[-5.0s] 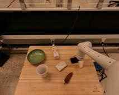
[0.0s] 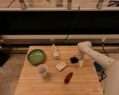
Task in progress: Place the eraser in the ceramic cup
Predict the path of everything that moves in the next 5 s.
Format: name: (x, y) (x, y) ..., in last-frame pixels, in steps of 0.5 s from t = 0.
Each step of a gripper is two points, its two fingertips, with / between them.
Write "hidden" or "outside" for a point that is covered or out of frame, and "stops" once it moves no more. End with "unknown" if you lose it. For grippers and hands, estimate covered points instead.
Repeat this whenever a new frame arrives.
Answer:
black eraser: (77, 60) (77, 60) (77, 60) (77, 60) (75, 59) (72, 58) (69, 57) (65, 59) (61, 60) (58, 60) (56, 60)
robot's right gripper: (79, 67)/(73, 58) (79, 66)/(74, 57) (78, 64)/(74, 58) (77, 62)/(76, 61) (76, 61)/(76, 60) (73, 59)/(73, 58) (69, 59)/(68, 59) (65, 61)/(64, 60) (60, 63)/(60, 62) (57, 61)/(57, 61) (55, 61)/(55, 61)

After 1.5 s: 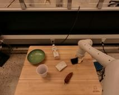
black eraser: (77, 60) (75, 59) (72, 58) (69, 57) (65, 59) (61, 60) (58, 60) (56, 60) (53, 61) (50, 61) (46, 62)
robot's right gripper: (77, 62)/(76, 61) (76, 61)/(76, 60) (73, 59)/(73, 58) (69, 59)/(68, 59) (65, 61)/(64, 60) (60, 63)/(60, 62) (57, 61)/(57, 61) (55, 61)/(55, 61) (52, 62)/(52, 62) (50, 62)/(49, 62) (46, 62)/(45, 62)

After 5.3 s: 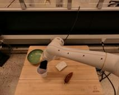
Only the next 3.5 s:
black eraser: (44, 62) (43, 62) (42, 62) (42, 62) (43, 63) (44, 63) (44, 64) (43, 68)
robot's right gripper: (44, 62)/(43, 62) (43, 63)/(42, 63) (42, 63)/(41, 63) (42, 63)/(42, 63) (43, 63)/(42, 63) (46, 64)/(41, 64) (50, 64)/(38, 64) (50, 65)/(37, 65)

